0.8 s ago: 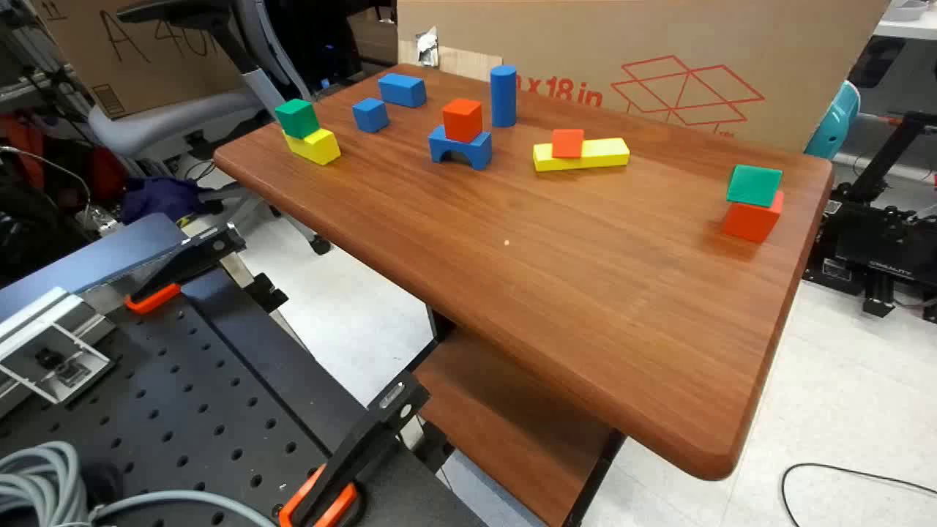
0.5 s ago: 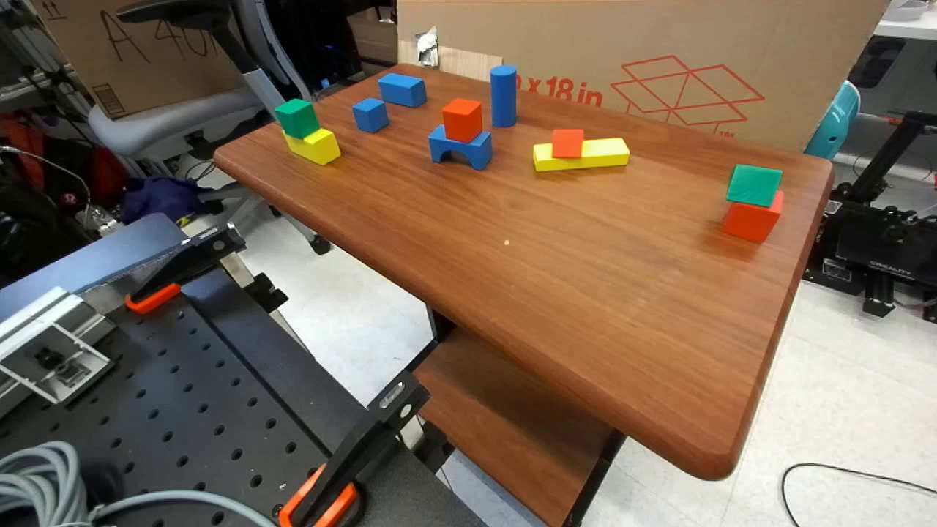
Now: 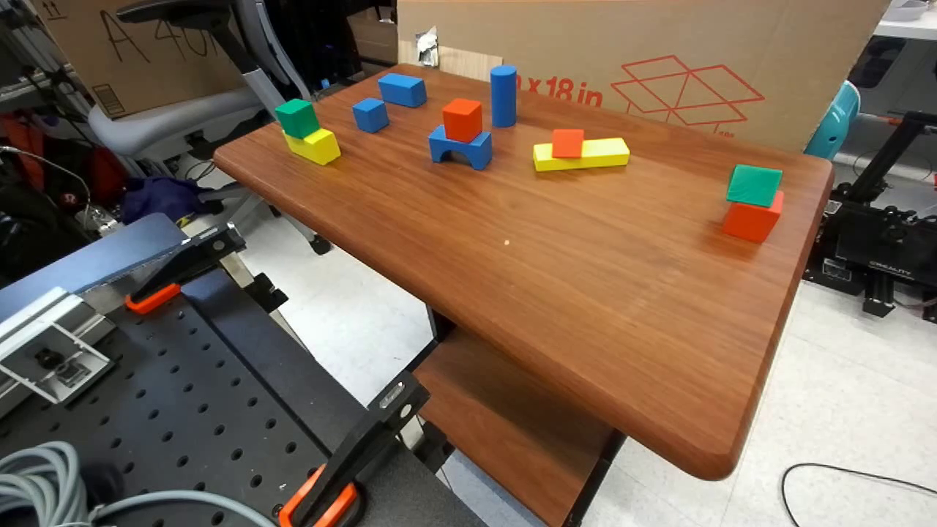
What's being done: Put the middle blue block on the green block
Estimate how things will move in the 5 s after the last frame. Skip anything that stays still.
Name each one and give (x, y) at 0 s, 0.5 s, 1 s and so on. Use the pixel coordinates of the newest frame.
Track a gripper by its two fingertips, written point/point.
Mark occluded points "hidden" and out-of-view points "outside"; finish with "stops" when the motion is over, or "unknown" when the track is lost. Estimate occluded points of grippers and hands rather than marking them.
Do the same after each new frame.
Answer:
small blue cube: (370, 116) (370, 116) (370, 116) (370, 116) (370, 116) (370, 116) (370, 116) (370, 116) (370, 113) (369, 97) (362, 79)
black robot gripper: outside outside outside outside outside outside outside (344, 93)/(387, 104) (352, 115)/(386, 124) (355, 101)/(382, 109) (352, 85)/(373, 93)

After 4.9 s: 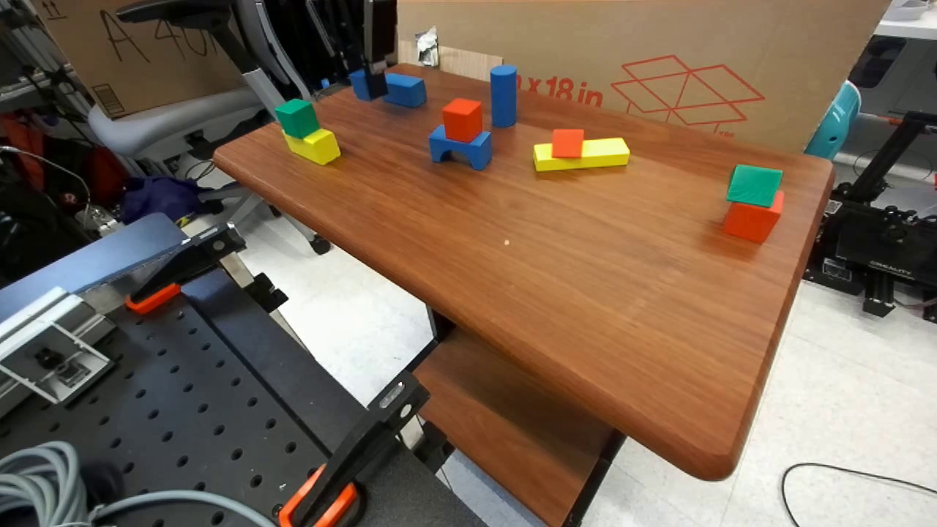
small blue cube: (367, 83) (330, 52) (301, 56) (276, 68) (280, 78) (278, 83) (277, 88) (277, 88) (283, 90) stops
black robot gripper: (357, 89)/(378, 97) (322, 59)/(342, 67) (293, 63)/(314, 72) (268, 75)/(289, 86) (272, 85)/(294, 97) (271, 89)/(294, 100) (269, 94)/(293, 104) (269, 93)/(293, 103) (270, 94)/(303, 102) (259, 86)/(306, 92) (246, 62)/(294, 69)

